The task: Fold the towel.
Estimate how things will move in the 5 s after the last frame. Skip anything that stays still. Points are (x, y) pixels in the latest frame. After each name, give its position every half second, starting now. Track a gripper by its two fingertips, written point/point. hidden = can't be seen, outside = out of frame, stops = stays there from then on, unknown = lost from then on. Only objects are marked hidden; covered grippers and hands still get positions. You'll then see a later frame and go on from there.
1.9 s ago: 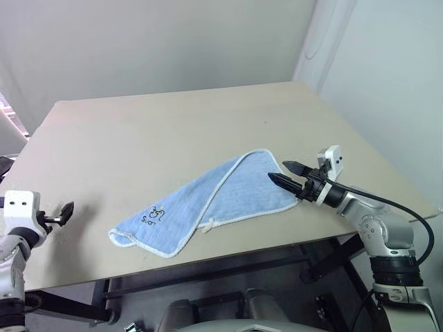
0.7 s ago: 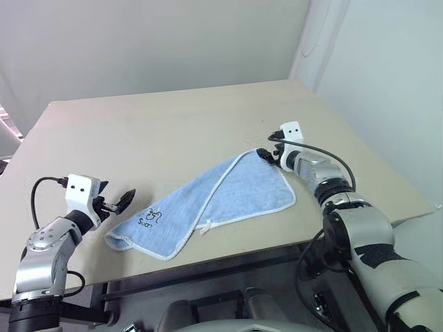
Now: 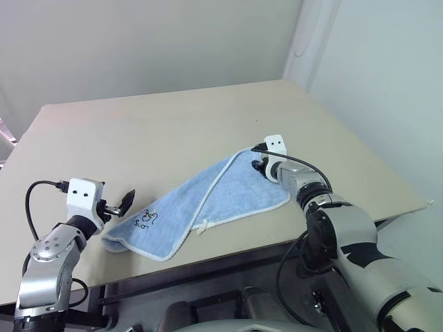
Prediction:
light blue towel: (204, 201) (205, 203) (205, 205) (206, 206) (206, 205) (206, 205) (208, 204) (216, 190) (220, 166) (217, 154) (217, 154)
left gripper: (134, 190)/(105, 183) (135, 189)/(106, 181) (137, 191)/(110, 181) (139, 189)/(112, 178) (137, 189)/(109, 178) (135, 192)/(108, 181) (133, 193)/(105, 181) (142, 200)/(118, 184) (177, 224)/(160, 198) (199, 225)/(184, 198) (203, 237)/(191, 209)
right gripper: (252, 163)/(257, 160) (259, 169)/(262, 167) (267, 182)/(269, 180) (272, 179)/(275, 177) (272, 167)/(283, 162) (266, 169)/(277, 164) (269, 163)/(272, 161) (274, 130)/(276, 128) (267, 90)/(270, 88) (257, 70)/(259, 68) (256, 68)/(259, 65)

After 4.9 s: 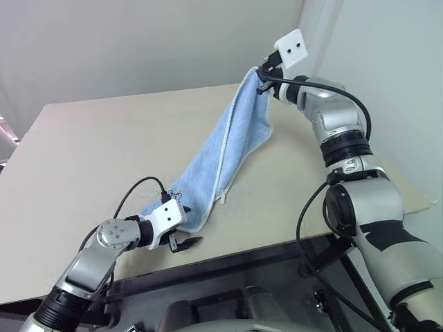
light blue towel: (217, 156) (218, 143) (219, 137) (221, 135) (201, 131) (192, 113) (197, 123) (200, 158) (201, 186) (200, 194) (200, 193)
left gripper: (203, 237)/(191, 209) (205, 236)/(193, 208) (206, 227)/(198, 210) (199, 209)/(197, 207) (128, 146)/(126, 144) (97, 94)/(96, 92) (104, 110)/(102, 107) (105, 158)/(103, 155) (103, 200)/(100, 198) (104, 207)/(101, 205) (111, 193)/(108, 191)
right gripper: (257, 72)/(259, 69) (255, 52)/(257, 49) (253, 45)/(256, 43) (251, 50)/(254, 47) (267, 67)/(269, 64) (281, 70)/(283, 68) (285, 95)/(287, 93) (288, 143)/(290, 140) (293, 181)/(295, 177) (292, 188)/(294, 185) (283, 178)/(285, 175)

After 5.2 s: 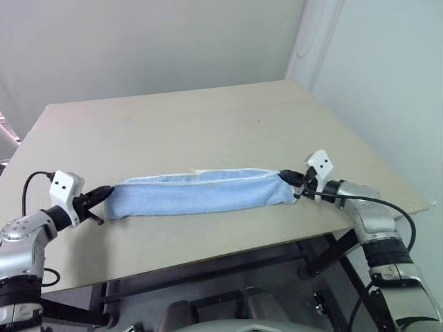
light blue towel: (200, 192) (199, 188) (199, 186) (198, 186) (198, 186) (204, 185) (201, 187) (211, 185) (241, 186) (223, 185) (217, 187)
left gripper: (114, 188)/(112, 186) (122, 183)/(116, 180) (131, 180)/(115, 173) (144, 182)/(127, 173) (157, 185)/(139, 172) (164, 189)/(146, 174) (163, 189)/(145, 174) (160, 190)/(142, 174) (157, 187)/(138, 172) (157, 187)/(138, 172) (159, 190)/(140, 175)
right gripper: (278, 174)/(280, 172) (273, 170)/(277, 166) (267, 167)/(276, 163) (268, 173)/(275, 176) (269, 180)/(274, 190) (277, 175)/(283, 194) (280, 178)/(289, 192) (295, 180)/(299, 184) (319, 172)/(323, 175) (267, 168)/(269, 170) (227, 182)/(229, 183)

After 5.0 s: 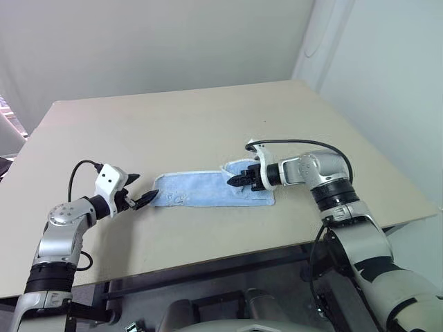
left gripper: (159, 190)/(140, 175) (157, 193)/(139, 178) (172, 180)/(156, 166) (215, 166)/(207, 158) (245, 184)/(243, 182) (236, 188)/(234, 186) (195, 174)/(188, 171) (155, 183)/(141, 184) (151, 205)/(138, 217) (162, 192)/(151, 207) (170, 189)/(159, 203)
right gripper: (227, 182)/(229, 183) (217, 182)/(220, 184) (228, 167)/(238, 157) (240, 174)/(245, 167) (243, 179)/(245, 178) (240, 177)/(242, 176) (236, 172)/(238, 170) (231, 173)/(234, 172) (224, 174)/(226, 173) (225, 172)/(227, 171) (226, 170)/(228, 169)

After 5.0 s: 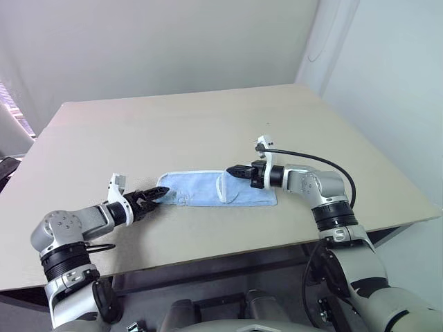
light blue towel: (217, 187) (214, 187) (209, 188) (204, 188) (204, 188) (204, 188) (206, 188) (213, 186) (220, 184) (232, 182) (237, 185)
left gripper: (170, 189)/(159, 203) (169, 195)/(164, 203) (166, 198)/(162, 205) (163, 201)/(160, 206) (163, 197)/(158, 203) (157, 195)/(151, 204) (157, 195)/(154, 200) (171, 182)/(169, 185) (185, 169)/(184, 171) (229, 175)/(228, 176) (248, 192)/(246, 190)
right gripper: (226, 170)/(228, 169) (229, 171)/(231, 170) (231, 173)/(234, 171) (234, 174)/(236, 173) (233, 176)/(235, 175) (233, 177)/(235, 176) (235, 179)/(237, 177) (243, 180)/(245, 179) (252, 182)/(254, 180) (262, 182)/(264, 180) (269, 184)/(271, 183)

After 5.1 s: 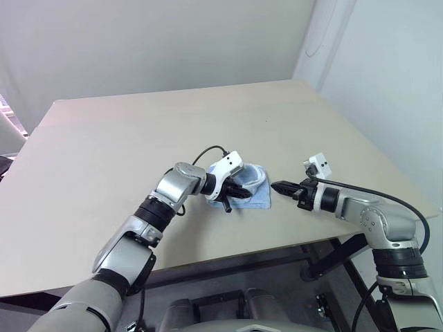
light blue towel: (238, 185) (238, 185) (239, 185) (240, 185) (240, 185) (237, 185) (233, 185) (229, 185) (225, 185) (225, 182) (228, 175)
left gripper: (252, 195)/(250, 193) (252, 190)/(244, 175) (236, 170)/(229, 158) (226, 171)/(225, 168) (228, 177)/(227, 175) (226, 179)/(221, 171) (218, 193)/(211, 179) (209, 206)/(201, 187) (208, 209)/(199, 189) (208, 208)/(199, 188) (206, 205)/(197, 185)
right gripper: (271, 185)/(273, 183) (271, 181)/(274, 179) (261, 170)/(263, 169) (246, 170)/(249, 168) (240, 178)/(244, 174) (235, 179)/(244, 175) (239, 179)/(250, 183) (242, 179)/(255, 190) (236, 183)/(246, 192) (235, 185)/(239, 187) (240, 175)/(243, 176)

